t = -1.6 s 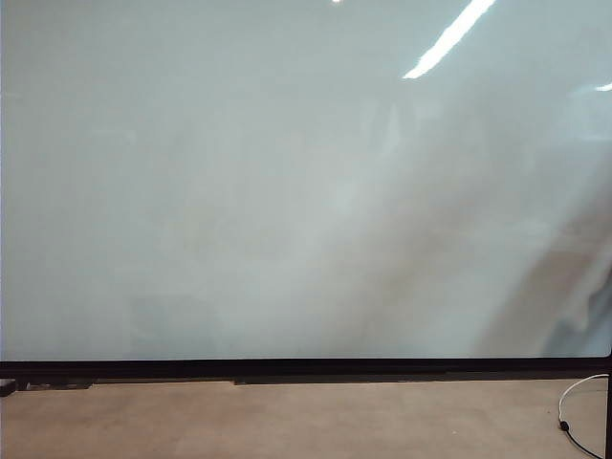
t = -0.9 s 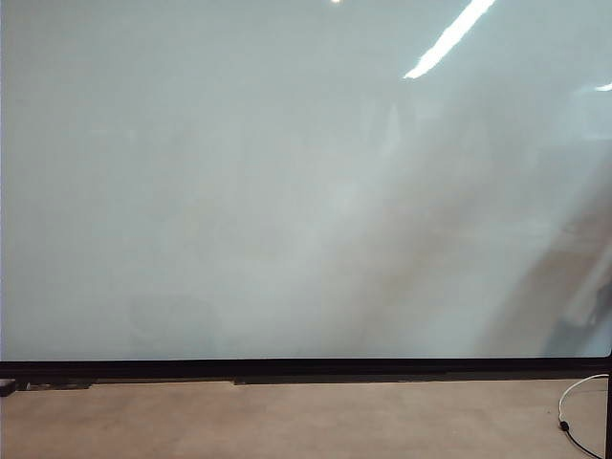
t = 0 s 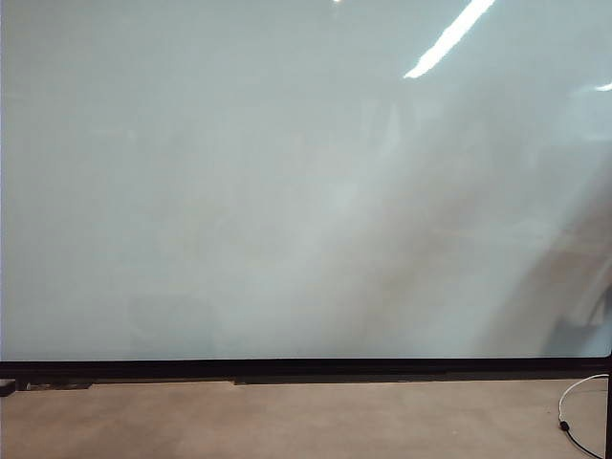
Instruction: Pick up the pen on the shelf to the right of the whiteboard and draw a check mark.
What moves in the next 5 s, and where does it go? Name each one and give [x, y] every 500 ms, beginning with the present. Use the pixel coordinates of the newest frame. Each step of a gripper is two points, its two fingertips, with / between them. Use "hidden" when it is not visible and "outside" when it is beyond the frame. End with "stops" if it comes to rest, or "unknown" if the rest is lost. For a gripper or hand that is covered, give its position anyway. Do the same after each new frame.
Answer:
black and white marker pen: hidden hidden hidden hidden hidden hidden [608, 128] [488, 125] [392, 138] [366, 151] [374, 160]
robot's right gripper: outside outside outside outside outside outside outside [497, 113]/[501, 115] [395, 129]/[399, 131] [391, 138]/[396, 141] [385, 151]/[390, 154]

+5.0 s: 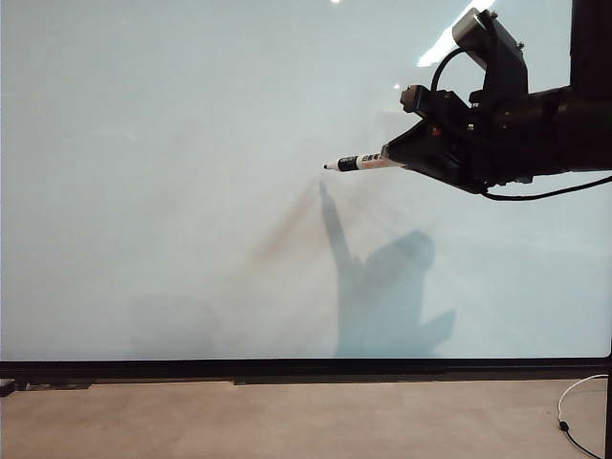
black and white marker pen: [374, 161] [373, 155] [371, 152] [372, 152] [375, 154] [381, 165] [399, 185] [416, 203] [417, 207] stops
robot's right gripper: [385, 151]/[390, 154] [387, 147]/[391, 150] [371, 144]/[376, 148] [382, 143]/[387, 146] [385, 144]/[390, 148] [395, 157]/[400, 160] [405, 172]/[410, 175] [427, 193]/[433, 196] [428, 194]/[433, 197] [427, 204]/[433, 205] [422, 203]/[428, 203]

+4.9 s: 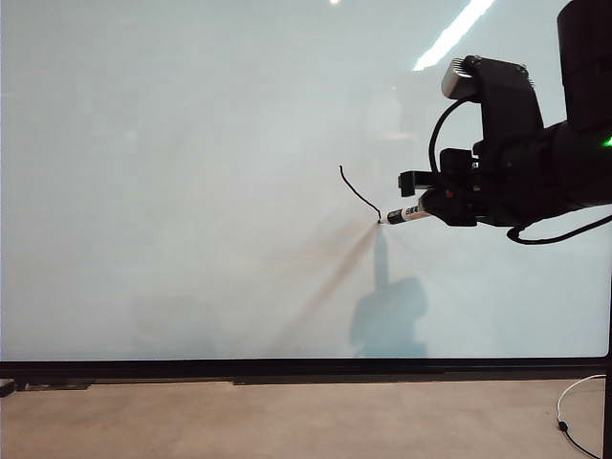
black and white marker pen: [414, 212] [416, 201] [422, 191] [440, 172] [456, 152] [471, 135] [487, 119] [504, 104] [544, 109] [567, 136] [582, 153]
robot's right gripper: [425, 203]/[431, 203] [419, 202]/[425, 201] [433, 173]/[439, 172] [448, 152]/[454, 150] [459, 134]/[465, 132] [478, 111]/[484, 109] [494, 93]/[500, 91] [502, 76]/[509, 74] [554, 59]/[561, 58] [579, 112]/[587, 111] [597, 127]/[605, 126]

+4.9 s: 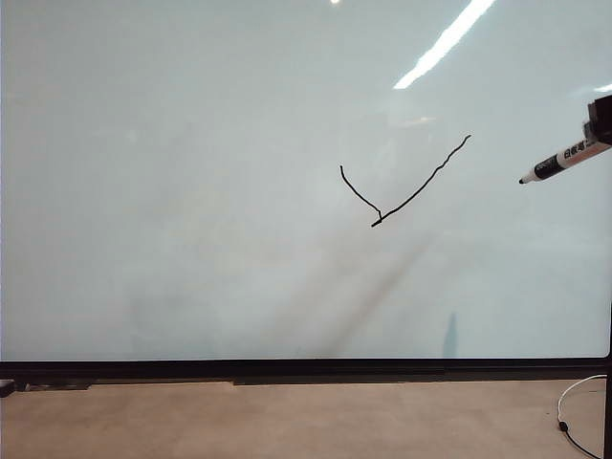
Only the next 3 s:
black and white marker pen: [580, 152] [598, 161] [606, 178] [610, 195] hidden hidden hidden
robot's right gripper: [595, 125]/[602, 124] outside outside outside outside outside outside

